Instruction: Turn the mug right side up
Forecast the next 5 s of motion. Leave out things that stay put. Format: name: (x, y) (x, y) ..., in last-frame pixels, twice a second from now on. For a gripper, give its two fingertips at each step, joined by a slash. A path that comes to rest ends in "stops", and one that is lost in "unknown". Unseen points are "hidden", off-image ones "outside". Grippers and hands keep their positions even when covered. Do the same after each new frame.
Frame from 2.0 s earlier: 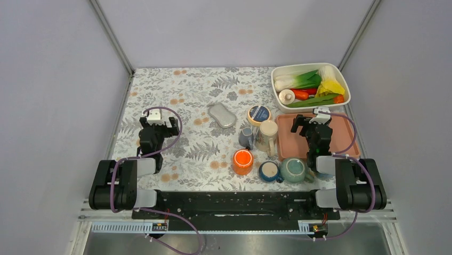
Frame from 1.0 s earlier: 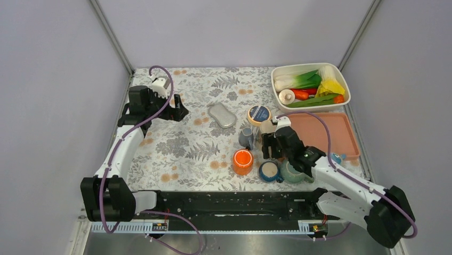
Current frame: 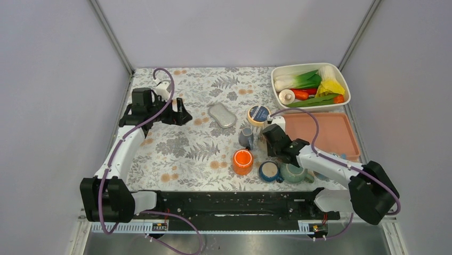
tall cream patterned mug: (267, 136) (272, 112) (263, 104) (259, 101) (248, 102) (230, 115) (221, 128) hidden hidden hidden (301, 119)
robot's left gripper: (178, 114)/(192, 117) (208, 103)/(220, 110) (237, 107)/(245, 110) (246, 108)/(247, 109) (246, 110)/(247, 111) (225, 119)/(226, 121) (219, 141)/(218, 144) (222, 140)/(221, 142) (229, 131)/(225, 141) (218, 97)/(223, 123) (205, 113)/(213, 134)
robot's right gripper: (270, 148)/(274, 147) (271, 126)/(275, 126) (256, 119)/(259, 118) (251, 117)/(253, 116) (244, 118)/(254, 118) (256, 123)/(274, 123) (242, 103)/(262, 97) (229, 126)/(243, 118) (238, 125)/(241, 123) (289, 113)/(293, 113) (306, 120)/(310, 121)

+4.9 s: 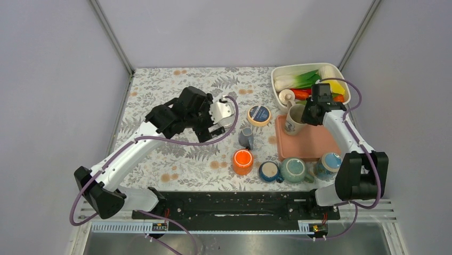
tall cream patterned mug: (296, 119) (332, 121) (337, 118) (339, 116) (340, 116) (340, 116) (340, 116) hidden hidden (340, 116) (340, 116)
small grey mug: (246, 138) (246, 138) (246, 138) (246, 138) (246, 138) hidden hidden hidden (239, 131) (234, 114) (245, 104)
robot's left gripper: (205, 112)/(213, 134) (202, 113)/(211, 134) (201, 114)/(210, 135) (201, 114)/(210, 134) (212, 120)/(221, 138) (250, 129)/(245, 146) (257, 135)/(247, 143) (251, 140)/(247, 143) (248, 131)/(247, 132) (240, 107)/(240, 108) (250, 90)/(252, 91)
robot's right gripper: (305, 121)/(308, 122) (340, 125)/(343, 127) (346, 123)/(349, 125) (345, 117)/(356, 126) (349, 99)/(367, 113) (315, 107)/(335, 114) (310, 112)/(329, 119) (309, 113)/(328, 119) (307, 113)/(326, 119) (277, 120)/(293, 121) (250, 115)/(261, 116)

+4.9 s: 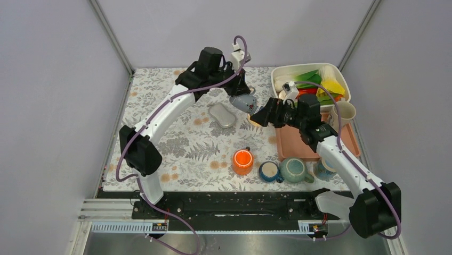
small grey mug: (244, 104) (251, 106) (280, 103) (313, 119) (318, 123) stops
orange mug: (242, 162) (242, 162) (242, 162) (242, 162) (242, 162) (242, 162) (242, 162) (230, 159) (220, 157) (217, 156) (214, 161)
robot's left gripper: (249, 90)/(250, 91) (257, 95)/(258, 96) (240, 79)/(253, 92) (216, 96)/(228, 113) (217, 111)/(226, 129) (239, 140)/(238, 162) (253, 146)/(250, 166) (244, 147)/(241, 166) (225, 143)/(219, 163) (228, 133)/(237, 146) (222, 154)/(227, 165)
robot's right gripper: (251, 117)/(263, 117) (250, 110)/(253, 110) (270, 110)/(272, 110) (305, 120)/(307, 120) (308, 124)/(310, 124) (302, 119)/(320, 121) (300, 111)/(321, 114) (295, 115)/(315, 117) stops

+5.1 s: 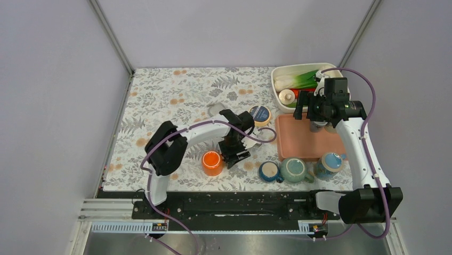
orange mug: (213, 163) (211, 161) (208, 160) (217, 138) (226, 111) (238, 111) (279, 107) (296, 118) (292, 123) stops
robot's left gripper: (224, 157)/(229, 168) (221, 148)/(224, 161) (222, 157)/(222, 158) (221, 112)/(223, 114) (232, 92)/(233, 94) (235, 93)/(237, 95) (203, 85)/(221, 97) (195, 104)/(211, 118) (195, 106)/(211, 121) (197, 107)/(212, 122) (234, 137)/(239, 159)
robot's right gripper: (294, 115)/(315, 117) (293, 115)/(313, 117) (292, 115)/(312, 117) (262, 126)/(277, 123) (229, 126)/(238, 118) (228, 117)/(228, 117) (276, 111)/(277, 111) (286, 120)/(287, 120) (283, 125)/(284, 125) (279, 124)/(289, 123) (279, 116)/(298, 114)

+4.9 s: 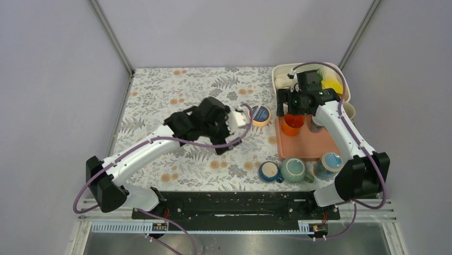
dark blue mug: (269, 172) (269, 172) hidden (234, 163) (227, 157) (225, 156) (225, 156) (225, 155) (224, 154) (225, 148) (233, 126)
robot's left gripper: (225, 128)/(233, 149) (265, 163)/(262, 184) (274, 164)/(272, 184) (254, 168)/(253, 178) (239, 144)/(241, 164) (221, 137)/(227, 156) (208, 141)/(219, 153) (210, 157)/(224, 164) (213, 162)/(221, 166) (215, 159)/(217, 160) (225, 140)/(227, 141)
robot's right gripper: (278, 114)/(297, 113) (281, 128)/(301, 126) (284, 127)/(304, 126) (285, 127)/(306, 126) (285, 127)/(306, 126) (285, 130)/(306, 129) (284, 139)/(304, 141) (284, 139)/(304, 141) (283, 139)/(303, 140) (282, 140)/(302, 142) (270, 134)/(287, 136)

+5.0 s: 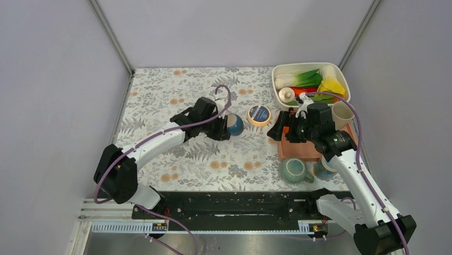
dark blue mug: (234, 125) (246, 110) (251, 107) (259, 106) hidden hidden hidden (347, 143) stops
robot's left gripper: (227, 137)/(229, 137) (242, 119)/(244, 119) (249, 126)/(250, 127) (253, 125)/(255, 126) (227, 113)/(241, 124) (220, 121)/(233, 133) stops
robot's right gripper: (268, 133)/(285, 134) (258, 113)/(267, 115) (252, 109)/(258, 111) (252, 108)/(252, 108) (286, 109)/(289, 108) (343, 134)/(347, 135) (343, 141)/(346, 142) (338, 141)/(341, 142) (336, 139)/(339, 140) (336, 142)/(339, 143) (335, 139)/(337, 140)

